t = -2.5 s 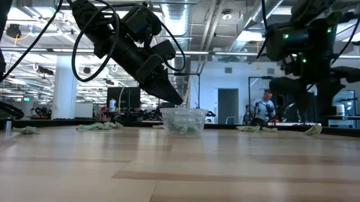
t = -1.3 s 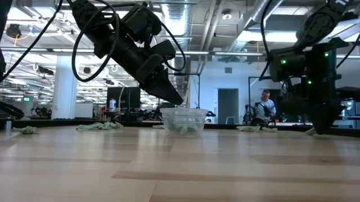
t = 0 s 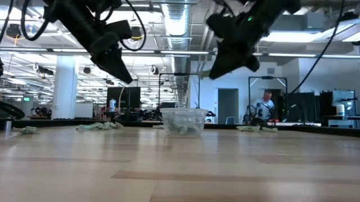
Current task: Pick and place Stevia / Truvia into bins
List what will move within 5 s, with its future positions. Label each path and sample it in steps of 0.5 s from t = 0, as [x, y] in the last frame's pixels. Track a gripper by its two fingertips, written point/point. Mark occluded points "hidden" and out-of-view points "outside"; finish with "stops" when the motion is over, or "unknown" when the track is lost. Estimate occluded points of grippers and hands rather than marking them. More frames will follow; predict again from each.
crumpled green sweetener packet: [207, 74] [198, 99] [190, 120] [189, 123] stops
crumpled green sweetener packet: [89, 127] [89, 127] [89, 127] [89, 127] [89, 127] [89, 127] [89, 127] [90, 127] [90, 124] [139, 79] [159, 83]
robot's left gripper: [131, 83]/[132, 82] [103, 96]/[106, 97] [97, 100]/[101, 101] [95, 116]/[98, 117] [92, 120]/[96, 120] [90, 121]/[94, 121] [85, 126]/[89, 127] [84, 131]/[89, 133] [88, 130]/[88, 130] [145, 74]/[145, 74] [172, 99]/[172, 99]
robot's right gripper: [210, 79]/[210, 79] [195, 94]/[195, 95] [197, 88]/[201, 89] [220, 85]/[225, 85] [220, 78]/[227, 78] [220, 78]/[227, 78] [220, 78]/[227, 78] [220, 78]/[227, 78] [220, 78]/[226, 78] [220, 77]/[226, 76] [225, 79]/[230, 78]

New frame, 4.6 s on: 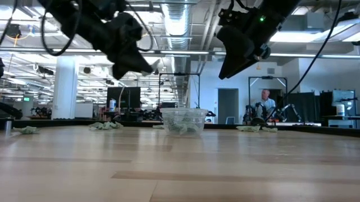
crumpled green sweetener packet: [151, 68] [161, 87] [170, 106] [178, 122] stops
robot's left gripper: [152, 72]/[152, 72] [173, 104]/[173, 104] [175, 103]/[176, 103] [145, 98]/[146, 96] [96, 111]/[103, 112] [100, 116]/[107, 116] [96, 117]/[106, 117] [98, 120]/[108, 119] [95, 120]/[106, 119] [94, 120]/[109, 119] [94, 132]/[110, 131]
robot's right gripper: [221, 78]/[226, 77] [228, 80]/[233, 78] [230, 80]/[235, 79] [230, 80]/[235, 79] [230, 80]/[235, 79] [232, 82]/[236, 80] [234, 83]/[238, 81] [241, 86]/[244, 83] [244, 88]/[247, 85] stops

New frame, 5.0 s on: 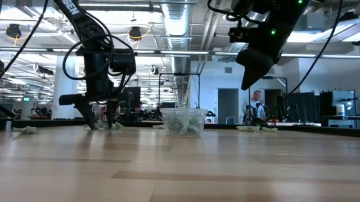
crumpled green sweetener packet: [107, 126] [106, 126] [103, 126] [125, 113] [152, 99] [182, 91] [183, 102] [187, 118] stops
robot's left gripper: [94, 132]/[110, 131] [92, 133]/[104, 133] [99, 130]/[100, 130] [120, 117]/[120, 117] [153, 96]/[153, 96] [180, 96]/[180, 96] [180, 97]/[181, 97] [127, 94]/[131, 94] [98, 113]/[103, 113] [100, 113]/[103, 114] [95, 127]/[95, 129]
robot's right gripper: [243, 89]/[246, 86] [243, 89]/[246, 85] [243, 89]/[246, 85] [243, 89]/[246, 85] [258, 91]/[261, 87] [257, 91]/[261, 88] [257, 91]/[260, 88] [257, 91]/[260, 88] [255, 91]/[258, 87] stops

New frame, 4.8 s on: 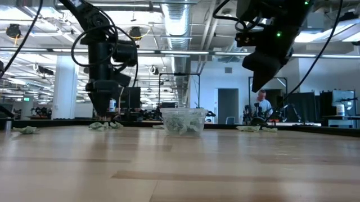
crumpled green sweetener packet: [97, 126] [96, 126] [95, 125] [125, 100] [169, 89] [178, 94] [181, 113] stops
robot's left gripper: [101, 116]/[103, 118] [93, 130]/[93, 132] [94, 129]/[94, 129] [117, 108]/[117, 108] [180, 76]/[181, 76] [181, 92]/[181, 92] [174, 96]/[175, 92] [104, 72]/[105, 68] [26, 104]/[35, 105] [9, 124]/[24, 125] [9, 135]/[25, 136]

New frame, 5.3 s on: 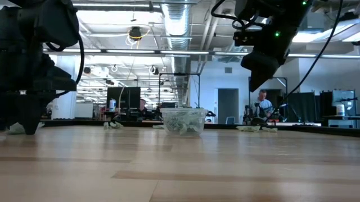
crumpled green sweetener packet: [25, 128] [34, 127] [143, 55] [173, 75] [176, 100] [180, 104] stops
robot's left gripper: [10, 137]/[23, 139] [27, 136]/[27, 136] [142, 62]/[142, 61] [175, 86]/[175, 86] [177, 99]/[178, 97] [144, 87]/[146, 81] [37, 64]/[33, 54] outside outside outside outside

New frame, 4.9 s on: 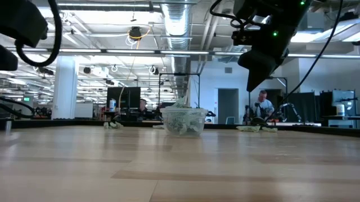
crumpled green sweetener packet: hidden hidden hidden [4, 119] [132, 84] [182, 84] [183, 95] [186, 100] stops
robot's left gripper: outside outside outside outside [167, 69]/[167, 69] [187, 87]/[187, 87] [185, 96]/[185, 96] [175, 96]/[176, 93] [101, 59]/[101, 54] outside outside
robot's right gripper: [249, 90]/[252, 87] [249, 90]/[252, 87] [249, 90]/[252, 87] [248, 90]/[252, 87] [250, 91]/[254, 87] [254, 91]/[257, 87] [262, 98]/[265, 94] [261, 98]/[264, 94] [261, 98]/[264, 94] [259, 98]/[263, 94] [258, 98]/[262, 94]

